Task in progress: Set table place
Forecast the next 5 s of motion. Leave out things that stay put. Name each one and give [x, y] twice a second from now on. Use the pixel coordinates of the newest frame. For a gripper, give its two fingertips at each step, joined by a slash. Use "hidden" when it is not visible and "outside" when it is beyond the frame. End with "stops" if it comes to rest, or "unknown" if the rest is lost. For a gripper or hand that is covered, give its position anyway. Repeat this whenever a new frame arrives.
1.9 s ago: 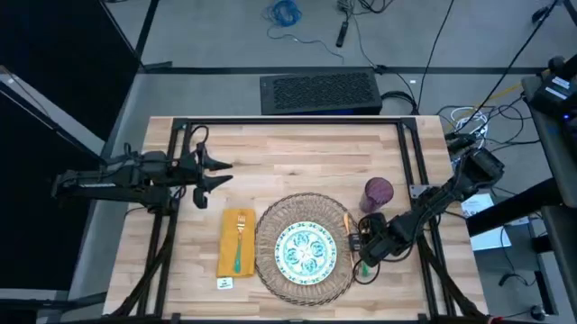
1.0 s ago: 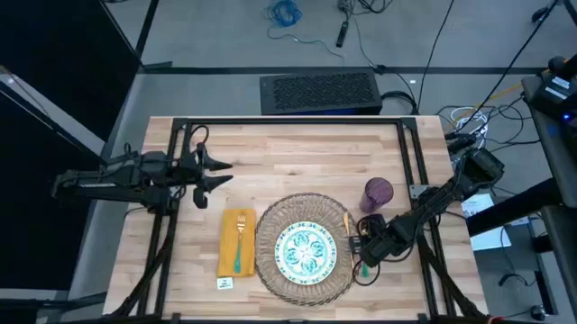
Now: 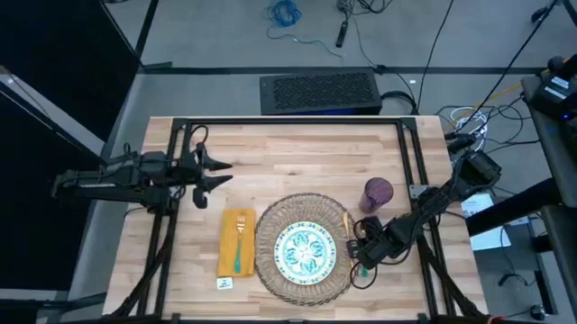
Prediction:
purple cup: [376, 194] [376, 194] [376, 194] [376, 194] [376, 194] [376, 194] [376, 195] [378, 197] [373, 187] [362, 170] [349, 169]
right gripper: [362, 254]/[368, 254] [361, 255]/[370, 255] [359, 256]/[371, 256] [360, 255]/[374, 255] [361, 250]/[375, 251] [365, 219]/[381, 222] [383, 187]/[396, 197] [379, 192]/[387, 198] [375, 183]/[380, 186] [368, 164]/[372, 167] [354, 161]/[358, 164]

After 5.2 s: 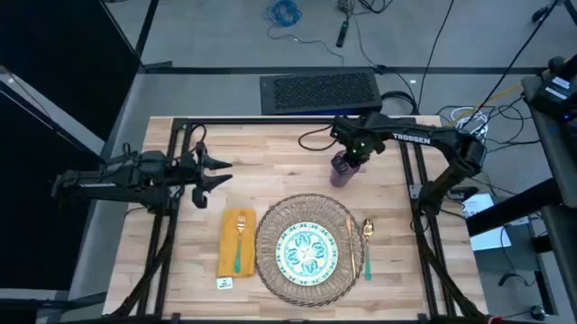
right gripper: [348, 160]/[352, 163] [344, 155]/[352, 160] [341, 150]/[352, 156] [352, 160]/[365, 169] [353, 207]/[365, 216] [360, 234]/[374, 238] [362, 245]/[376, 247] [362, 250]/[376, 251] [363, 252]/[375, 252] [363, 253]/[374, 253] [371, 252]/[374, 252]

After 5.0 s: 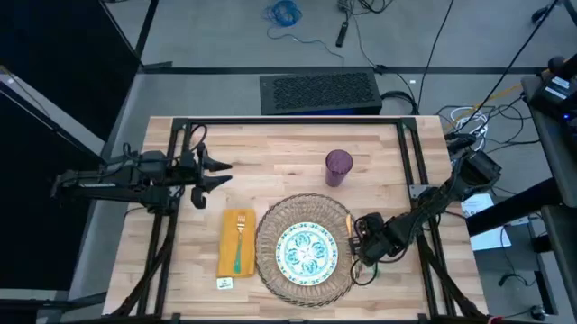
left gripper: [233, 167]/[233, 176] [233, 167]/[233, 176] [233, 167]/[233, 176] [233, 167]/[233, 176] [232, 167]/[232, 177] [218, 164]/[217, 175] [198, 157]/[196, 168] [198, 152]/[198, 164] [198, 149]/[200, 161] [198, 149]/[200, 161] [210, 154]/[212, 164]
right gripper: [371, 252]/[374, 252] [371, 245]/[375, 245] [369, 242]/[377, 243] [368, 238]/[380, 240] [340, 233]/[347, 244] [339, 229]/[345, 242] [379, 220]/[388, 233] [375, 218]/[384, 230] [370, 205]/[377, 217] [362, 176]/[366, 186] [361, 174]/[364, 184]

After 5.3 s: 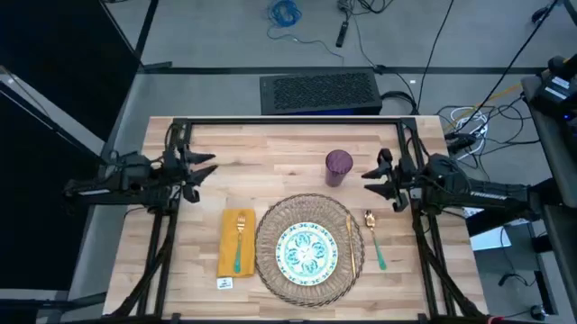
left gripper: [216, 156]/[218, 166] [213, 150]/[216, 158] [216, 154]/[220, 161] [220, 157]/[223, 164] [220, 156]/[224, 163] [220, 156]/[224, 162] [222, 160]/[227, 166] [226, 168]/[229, 174] [229, 177]/[231, 185] stops
right gripper: [361, 176]/[363, 186] [356, 184]/[360, 194] [354, 187]/[358, 197] [353, 191]/[355, 200] [352, 197]/[354, 205] [354, 203]/[355, 211] [353, 202]/[355, 210] [352, 192]/[353, 203] [352, 184]/[352, 195] stops

